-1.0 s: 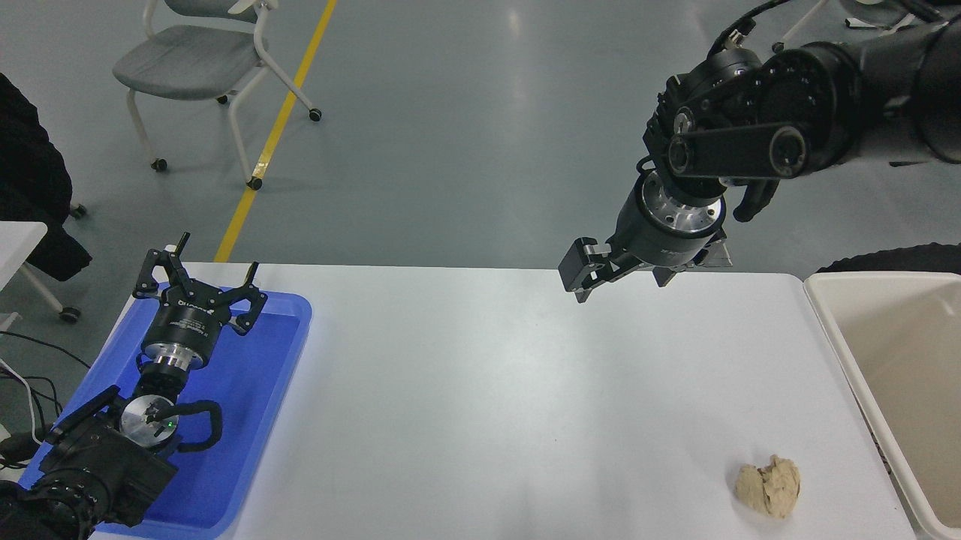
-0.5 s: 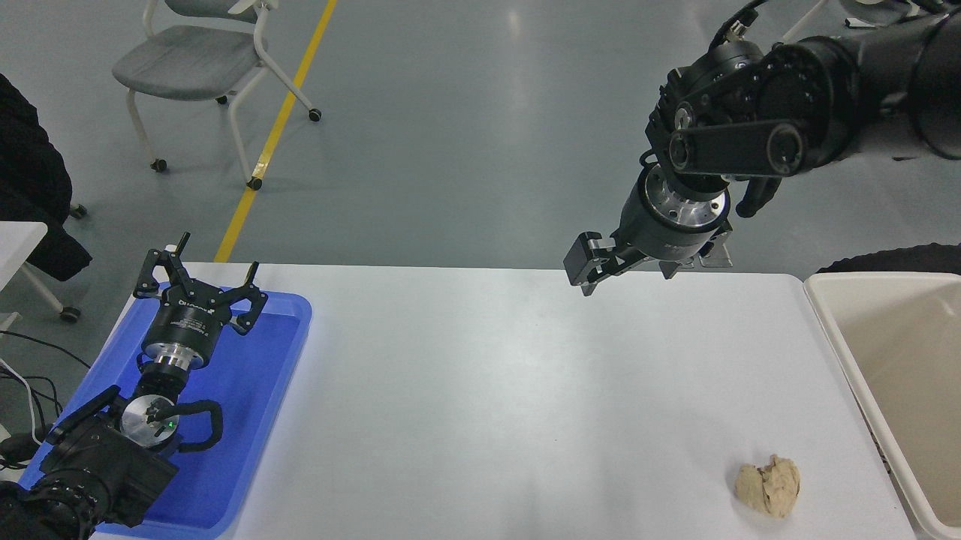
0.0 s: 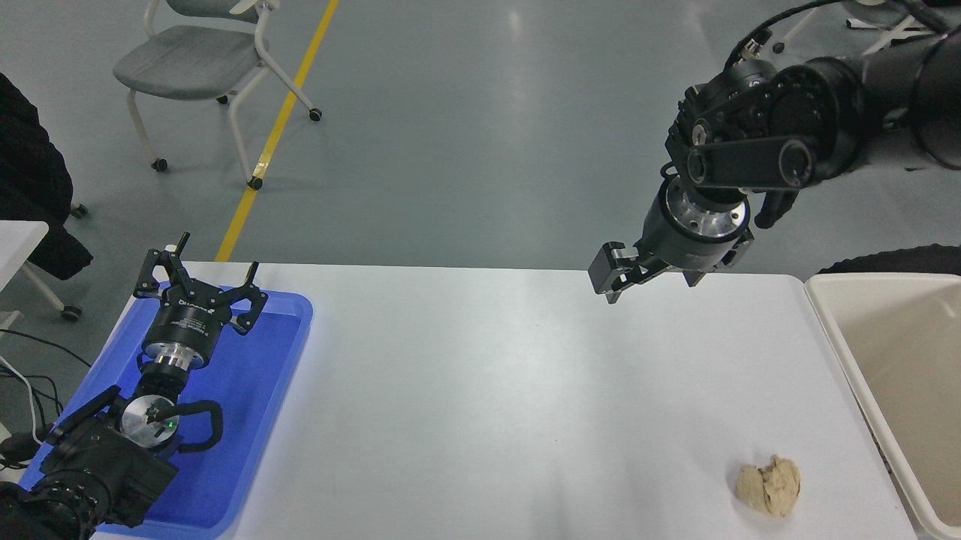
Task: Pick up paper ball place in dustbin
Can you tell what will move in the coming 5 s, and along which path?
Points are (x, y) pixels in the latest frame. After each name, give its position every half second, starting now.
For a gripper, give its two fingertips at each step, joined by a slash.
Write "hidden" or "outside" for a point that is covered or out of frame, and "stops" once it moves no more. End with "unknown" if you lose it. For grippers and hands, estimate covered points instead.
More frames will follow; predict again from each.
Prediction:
crumpled brown paper ball: (769, 488) (769, 488) (769, 488) (767, 489) (769, 492) (781, 483) (800, 460) (856, 388) (884, 350) hidden hidden
robot's right gripper: (627, 296)/(700, 283) (754, 341)/(826, 334) (798, 435)/(869, 436) (773, 468)/(839, 476) (750, 478)/(812, 489) (771, 485)/(771, 485) (791, 464)/(791, 464) (860, 382)/(860, 382) (885, 335)/(885, 335) outside outside

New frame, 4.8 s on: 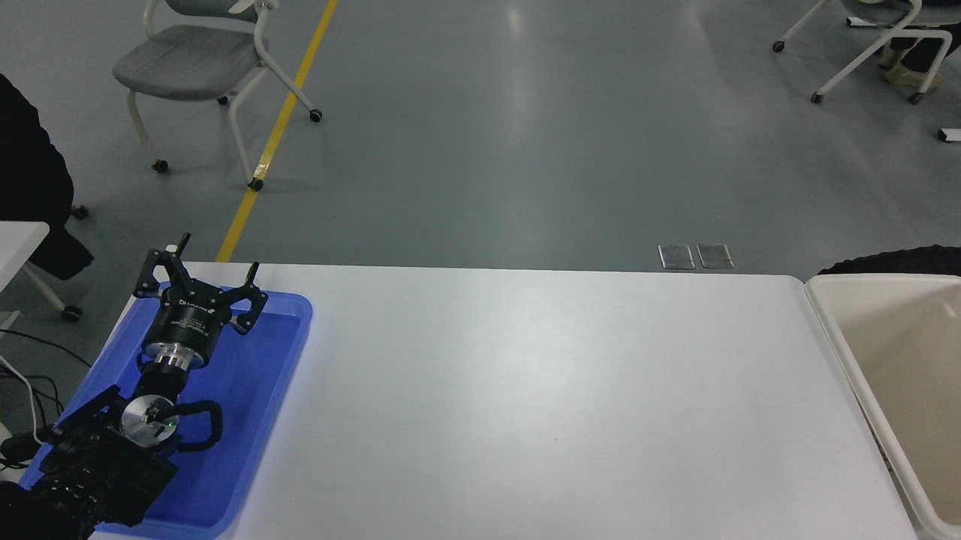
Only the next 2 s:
robot's right gripper: outside outside (882, 384)/(953, 408) (879, 375)/(948, 402) (851, 280)/(889, 325)

